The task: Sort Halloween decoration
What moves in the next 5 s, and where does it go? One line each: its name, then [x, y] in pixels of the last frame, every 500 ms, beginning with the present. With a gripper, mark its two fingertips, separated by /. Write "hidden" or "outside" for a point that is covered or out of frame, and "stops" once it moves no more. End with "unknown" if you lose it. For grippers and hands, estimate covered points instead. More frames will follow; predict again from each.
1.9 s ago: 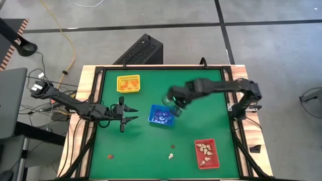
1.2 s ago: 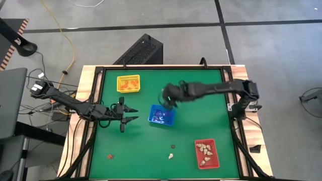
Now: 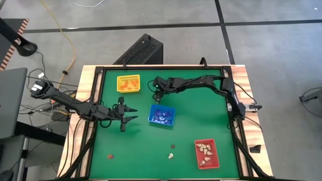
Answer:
white ghost decoration: hidden hidden hidden hidden hidden hidden hidden [204, 146] [207, 154] hidden [210, 155]
robot's left gripper: [138, 111]/[138, 116] [138, 111]/[138, 116] [138, 112]/[138, 117] [138, 112]/[138, 117] [138, 112]/[138, 117] [138, 112]/[138, 117] [137, 112]/[138, 117] [137, 112]/[138, 117] [136, 124]/[135, 128] [122, 151]/[122, 155] [113, 157]/[114, 162]
robot's right gripper: [157, 93]/[162, 88] [154, 98]/[159, 93] [155, 100]/[160, 96] [156, 102]/[161, 98] [159, 102]/[162, 99] [161, 98]/[161, 97] [187, 115]/[187, 114] [208, 149]/[208, 148] [207, 151]/[207, 148] [194, 150]/[193, 145] [186, 141]/[186, 136]

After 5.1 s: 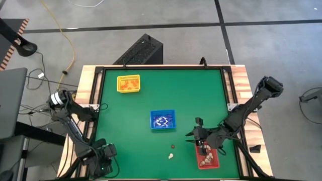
robot's left gripper: [111, 156]/[112, 161] [109, 155]/[110, 160] [110, 155]/[110, 159] [111, 148]/[111, 149] [133, 105]/[133, 106] [126, 85]/[127, 86] [125, 82]/[129, 85] [150, 120]/[149, 126] [122, 151]/[123, 157] [113, 155]/[113, 160] [112, 156]/[112, 160]

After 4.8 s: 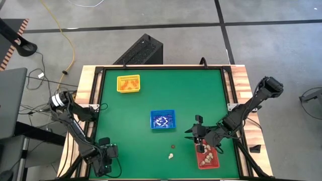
robot's left gripper: [112, 155]/[112, 160] [112, 156]/[112, 160] [113, 156]/[113, 159] [115, 156]/[115, 156] [147, 145]/[147, 145] [162, 122]/[162, 123] [167, 125]/[167, 130] [179, 148]/[177, 154] [178, 146]/[176, 151] stops

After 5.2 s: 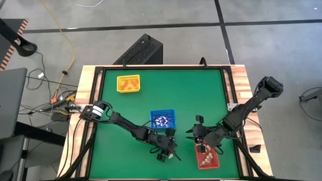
blue basket: [163, 119] [163, 119] [163, 119] [163, 119] [163, 119] [162, 118] [162, 118] [162, 118] [162, 116] [163, 113] [164, 111]
robot's left gripper: [177, 146]/[176, 151] [175, 145]/[173, 150] [175, 147]/[173, 152] [173, 148]/[172, 152] [171, 147]/[170, 149] [167, 132]/[167, 134] [159, 140]/[158, 141] [162, 140]/[159, 144] [161, 127]/[159, 132] [161, 124]/[159, 129] [160, 120]/[158, 125]

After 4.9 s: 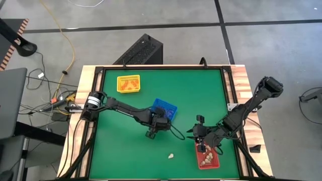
robot's left gripper: [160, 121]/[158, 126] [159, 121]/[157, 126] [158, 123]/[157, 127] [159, 127]/[158, 129] [143, 94]/[143, 97] [129, 81]/[131, 83] [123, 77]/[127, 80] [131, 78]/[134, 82] [136, 99]/[138, 105] [142, 127]/[141, 134] [139, 132]/[138, 139]
robot's right gripper: [187, 137]/[187, 132] [187, 137]/[187, 132] [187, 137]/[187, 132] [187, 137]/[187, 132] [184, 135]/[185, 130] [165, 132]/[166, 128] [162, 126]/[163, 124] [169, 120]/[170, 118] [172, 123]/[173, 122] [172, 163]/[171, 158] [171, 162]/[170, 153]

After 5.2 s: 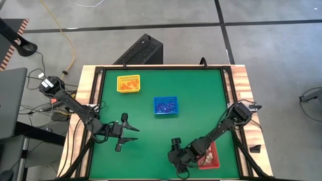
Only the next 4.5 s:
robot's left gripper: [140, 132]/[138, 138] [140, 132]/[138, 138] [133, 134]/[131, 141] [127, 125]/[127, 132] [129, 122]/[129, 129] [129, 105]/[129, 111] [126, 103]/[127, 108] [127, 107]/[127, 113] stops
robot's right gripper: [172, 161]/[170, 152] [171, 157]/[171, 154] [189, 156]/[189, 151] [209, 152]/[210, 147] [206, 147]/[207, 139] [196, 132]/[196, 128] [196, 117]/[196, 117] [198, 110]/[198, 110] stops

